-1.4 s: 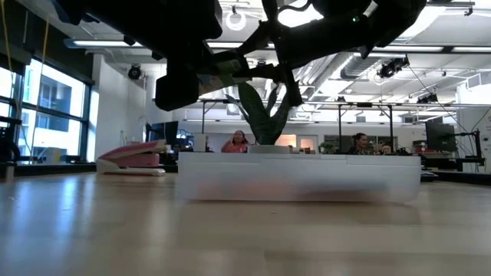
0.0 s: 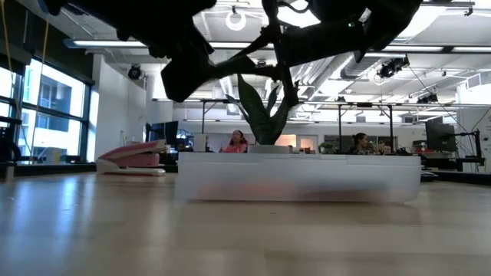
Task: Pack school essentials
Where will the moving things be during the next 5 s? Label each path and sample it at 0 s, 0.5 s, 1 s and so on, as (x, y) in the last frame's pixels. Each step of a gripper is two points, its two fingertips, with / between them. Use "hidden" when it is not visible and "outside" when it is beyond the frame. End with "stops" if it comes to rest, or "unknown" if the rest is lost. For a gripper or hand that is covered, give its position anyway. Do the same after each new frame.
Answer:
yellow and green marker box: (232, 69) (267, 77) (301, 85) (317, 82) (295, 93) (285, 113) (298, 131) (316, 148) (331, 163) stops
robot's left gripper: (210, 49)/(219, 70) (203, 24)/(216, 39) (224, 40)/(231, 37) (225, 57)/(230, 57) (224, 61)/(229, 63) (222, 64)/(226, 68) (219, 68)/(223, 73) (219, 69)/(223, 72) (220, 73)/(223, 70) (205, 84)/(199, 75) (178, 133)/(169, 126)
robot's right gripper: (232, 61)/(234, 71) (260, 47)/(263, 56) (316, 61)/(319, 68) (324, 64)/(327, 75) (304, 73)/(309, 85) (288, 90)/(295, 104) (289, 91)/(301, 117) (319, 111)/(333, 136) (352, 113)/(363, 133) (347, 98)/(356, 110) (336, 112)/(344, 122)

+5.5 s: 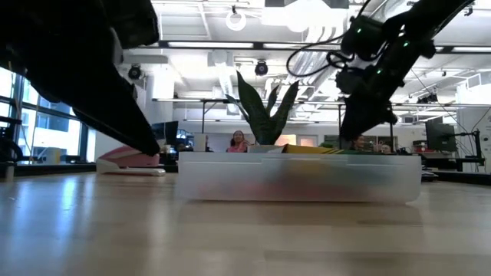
clear pencil case with blue lid: (298, 176) (298, 176) (298, 176) (298, 176) (298, 176) (298, 176) (298, 170) (302, 160) (309, 143) (312, 139) (316, 165)
robot's left gripper: (167, 149)/(166, 140) (166, 161)/(171, 153) (169, 167)/(176, 158) (171, 171)/(179, 160) (184, 192)/(197, 184) (185, 192)/(199, 183) (185, 192)/(199, 183) (186, 191)/(200, 182) (187, 190)/(203, 181) (189, 187)/(205, 179) (187, 183)/(198, 179)
robot's right gripper: (341, 138)/(345, 140) (326, 160)/(326, 160) (321, 178)/(321, 178) (318, 173)/(318, 173) (317, 172)/(317, 172) (317, 169)/(317, 169) (316, 151)/(316, 151) (316, 124)/(316, 124) (324, 100)/(324, 100) (335, 85)/(335, 85) (356, 79)/(356, 79)

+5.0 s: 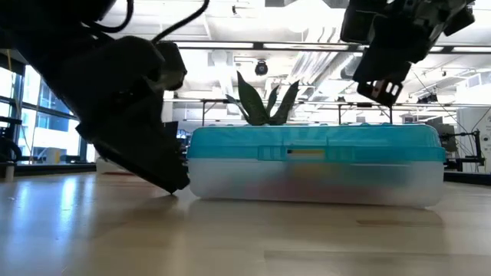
clear pencil case with blue lid: (316, 165) (316, 165) (317, 166) (308, 165) (307, 165) (306, 165) (301, 164) stops
robot's left gripper: (187, 183)/(198, 179) (209, 94)/(218, 83) (235, 101)/(244, 88) (236, 129)/(243, 122) (234, 135)/(236, 133) (228, 145)/(228, 144) (235, 87)/(235, 87) (218, 11)/(218, 11) (187, 15)/(187, 15) (145, 33)/(145, 33) (117, 37)/(117, 37)
robot's right gripper: (356, 79)/(356, 79) (353, 82)/(353, 82) (366, 130)/(366, 130) (354, 136)/(354, 136) (352, 140)/(352, 140) (352, 140)/(352, 140) (341, 86)/(341, 86) outside (374, 21)/(374, 21) (387, 34)/(387, 34) (385, 78)/(385, 78)

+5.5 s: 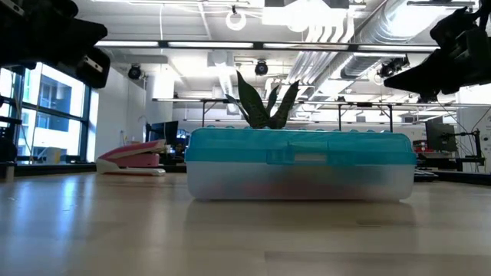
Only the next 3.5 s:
robot's left gripper: (105, 31)/(105, 31) (94, 34)/(94, 34) (105, 50)/(105, 50) (105, 50)/(105, 50) (126, 61)/(126, 61) (126, 62)/(126, 62) (126, 62)/(126, 62) (120, 56)/(120, 56)
robot's right gripper: (384, 84)/(384, 84) (379, 86)/(379, 86) (379, 92)/(379, 92) (378, 98)/(378, 98) stops

